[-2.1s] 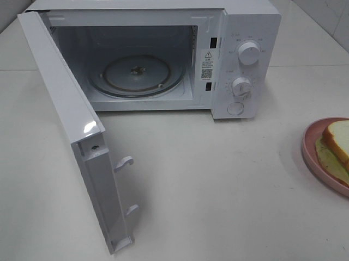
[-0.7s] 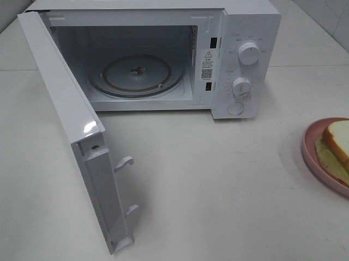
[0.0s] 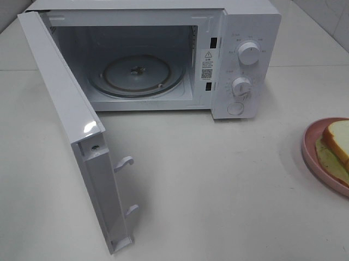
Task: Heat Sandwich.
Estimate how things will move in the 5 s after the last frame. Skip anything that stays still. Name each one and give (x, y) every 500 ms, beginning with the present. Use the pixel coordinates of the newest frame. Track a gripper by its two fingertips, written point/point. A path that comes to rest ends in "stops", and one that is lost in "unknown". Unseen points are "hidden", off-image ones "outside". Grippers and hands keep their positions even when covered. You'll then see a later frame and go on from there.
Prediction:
white microwave door: (69, 121) (69, 121) (69, 121) (69, 121) (69, 121) (73, 121) (96, 110) (119, 93) (128, 80) (130, 76) (130, 75)
black robot gripper: outside outside outside outside (12, 102)/(22, 136) (36, 99)/(44, 133) (75, 91)/(83, 125) (118, 82)/(129, 114) (162, 71)/(176, 99) (186, 59)/(202, 83) (198, 56)/(215, 77)

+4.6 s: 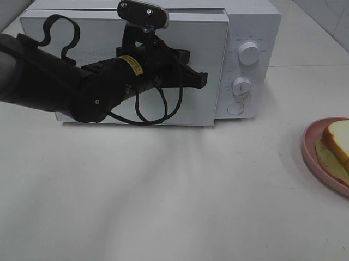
black robot gripper: (189, 57)/(207, 79) (200, 55)/(217, 77) (207, 54)/(224, 75) (198, 52)/(217, 71) (191, 67)/(209, 86) (189, 91)/(196, 113) (136, 93)/(141, 124) (34, 59)/(46, 98) outside outside outside

